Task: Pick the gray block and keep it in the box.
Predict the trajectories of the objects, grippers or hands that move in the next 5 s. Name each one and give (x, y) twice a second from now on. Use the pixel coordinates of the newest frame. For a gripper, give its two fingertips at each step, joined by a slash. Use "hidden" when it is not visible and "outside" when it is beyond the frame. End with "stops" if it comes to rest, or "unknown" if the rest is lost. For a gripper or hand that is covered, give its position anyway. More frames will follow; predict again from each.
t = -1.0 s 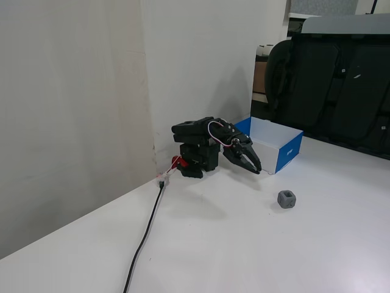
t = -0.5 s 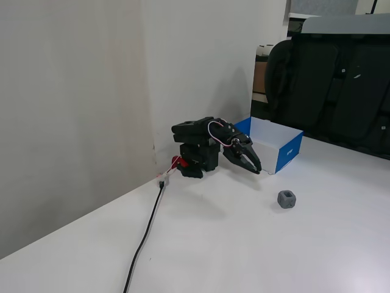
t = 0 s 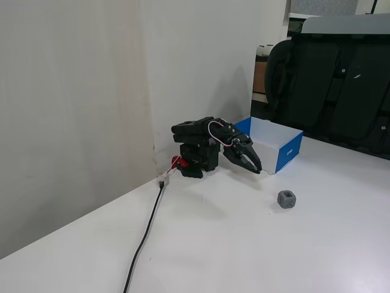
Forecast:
gray block: (286, 199) (286, 199) (286, 199) (286, 199) (286, 200) (289, 191) (296, 170) hidden hidden hidden hidden
black robot gripper: (259, 173)/(261, 170) (268, 151)/(271, 147) (274, 168)/(288, 161) (276, 188)/(297, 182) (278, 196)/(296, 192) (282, 193)/(299, 190) (285, 166)/(301, 163) (281, 148)/(292, 145) (277, 130)/(282, 128) (285, 140)/(289, 136) (265, 167)/(268, 163)

